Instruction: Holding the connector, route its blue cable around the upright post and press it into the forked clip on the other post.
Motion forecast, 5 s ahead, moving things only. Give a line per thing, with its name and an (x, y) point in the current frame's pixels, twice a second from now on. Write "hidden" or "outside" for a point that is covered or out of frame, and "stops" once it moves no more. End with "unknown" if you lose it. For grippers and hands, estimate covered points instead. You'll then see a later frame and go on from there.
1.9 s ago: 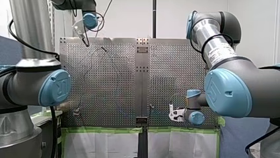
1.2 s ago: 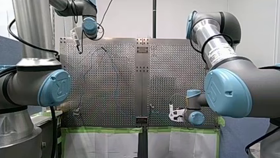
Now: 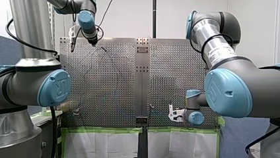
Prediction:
robot's left gripper: (94, 42) (92, 45) (91, 48) (91, 49) (91, 48) (95, 57) (99, 54) (108, 60) (109, 58) (112, 54) (111, 53)

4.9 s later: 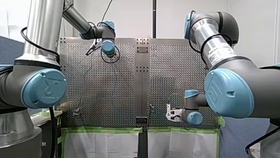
robot's left gripper: (111, 54) (110, 52) (109, 53) (109, 55) (109, 62) (108, 66) (109, 75) (111, 82) (111, 92) (110, 101) (113, 107)

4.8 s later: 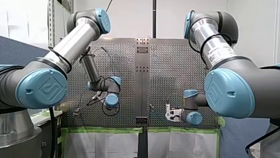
robot's left gripper: (111, 107) (115, 107) (115, 114) (119, 116) (127, 117) (134, 117) (139, 114) stops

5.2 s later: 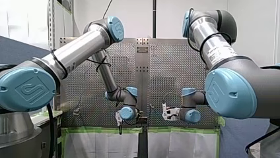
blue cable with connector: (128, 99) (128, 99) (129, 99) (130, 99) (131, 98) (132, 98) (132, 98) (133, 98) stops
robot's left gripper: (138, 113) (137, 112) (138, 110) (141, 111) (143, 110) (142, 116) (141, 113) (141, 111) (141, 111) (141, 110) (142, 108)
robot's right gripper: (170, 111) (171, 111) (173, 111) (177, 110) (180, 109) (180, 109) (180, 109) (182, 109) (182, 109) stops

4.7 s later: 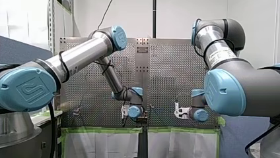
robot's left gripper: (141, 110) (142, 107) (143, 106) (142, 107) (141, 110) (144, 113) (146, 108) (147, 111) (149, 111) stops

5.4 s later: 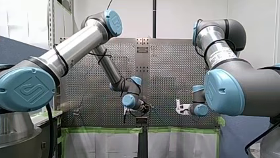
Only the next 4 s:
robot's left gripper: (148, 109) (147, 109) (146, 104) (144, 97) (141, 93) (137, 90) (134, 88) (129, 85) (125, 81)

